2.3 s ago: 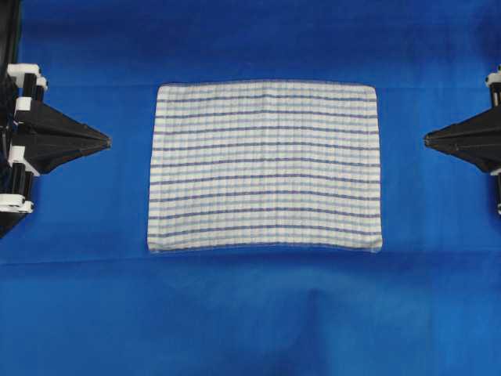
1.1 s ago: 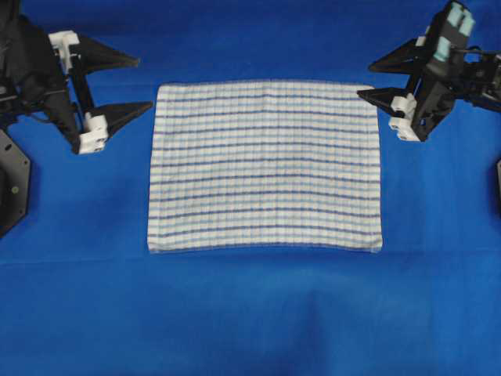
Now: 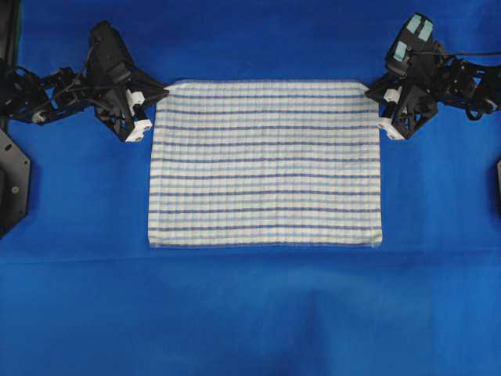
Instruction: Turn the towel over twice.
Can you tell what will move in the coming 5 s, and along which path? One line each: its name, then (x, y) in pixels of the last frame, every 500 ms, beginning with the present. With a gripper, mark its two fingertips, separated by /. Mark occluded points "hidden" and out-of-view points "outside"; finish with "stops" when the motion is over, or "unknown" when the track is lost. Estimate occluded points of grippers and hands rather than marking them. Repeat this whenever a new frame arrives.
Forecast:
blue-striped white towel: (265, 164) (265, 157) (266, 103) (266, 70) (267, 37) (267, 48) (266, 112) (266, 139) (265, 150) (264, 161) (263, 168)
robot's left gripper: (161, 83)/(163, 86) (162, 70)/(164, 74) (169, 7)/(171, 12) outside outside (145, 16)/(147, 22) (159, 119)/(160, 125) (166, 189)/(165, 195) (161, 209)/(160, 215) (161, 206)/(157, 225) (163, 212)/(152, 252)
robot's right gripper: (368, 99)/(375, 86) (366, 88)/(374, 76) (363, 24)/(373, 12) outside outside (387, 30)/(395, 11) (374, 138)/(377, 119) (362, 207)/(363, 190) (367, 237)/(366, 219) (369, 242)/(368, 216) (367, 258)/(365, 213)

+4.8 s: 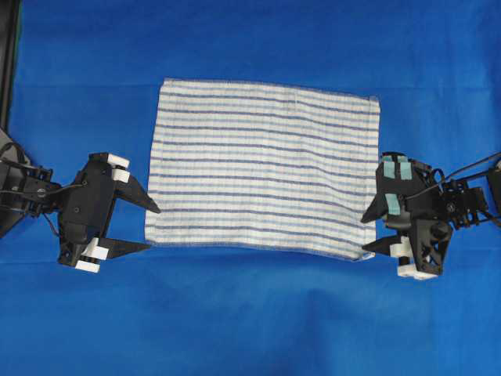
blue-striped white towel: (263, 168) (263, 168) (263, 168) (263, 168) (263, 168) (263, 168) (263, 160) (266, 123) (268, 86) (270, 59) (271, 44)
robot's left gripper: (162, 212)/(151, 252) (166, 197)/(156, 239) (149, 159)/(141, 207) (152, 120)/(152, 165) (170, 77)/(178, 117) (176, 65)/(188, 99) (183, 83)/(187, 94) (184, 86)/(185, 89) (183, 28)/(185, 31) outside outside
robot's right gripper: (367, 257)/(365, 212) (368, 243)/(364, 195) (395, 184)/(393, 129) (379, 154)/(386, 104) (362, 108)/(380, 70) (356, 114)/(374, 80) (360, 110)/(369, 92) (359, 104)/(365, 92) (363, 35)/(371, 23) outside outside

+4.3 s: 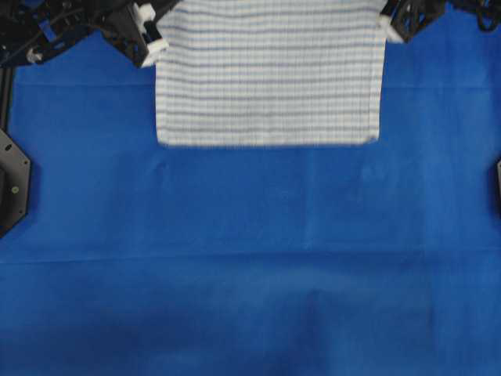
blue-striped white towel: (269, 64) (271, 50) (272, 36) (272, 66) (269, 123) (265, 151) (264, 163) (263, 168) (263, 172) stops
robot's left gripper: outside outside outside (171, 43)/(172, 47) (173, 149)/(173, 153) (174, 213)/(173, 217) (169, 225)/(168, 230) (178, 217)/(170, 245) (181, 212)/(170, 249) (173, 196)/(160, 240) (118, 148)/(108, 198)
robot's right gripper: outside outside outside (383, 72)/(388, 54) (375, 169)/(375, 152) (365, 224)/(363, 208) (361, 239)/(359, 223) (358, 246)/(357, 230) (361, 262)/(355, 214) (376, 231)/(368, 176) (423, 171)/(420, 109)

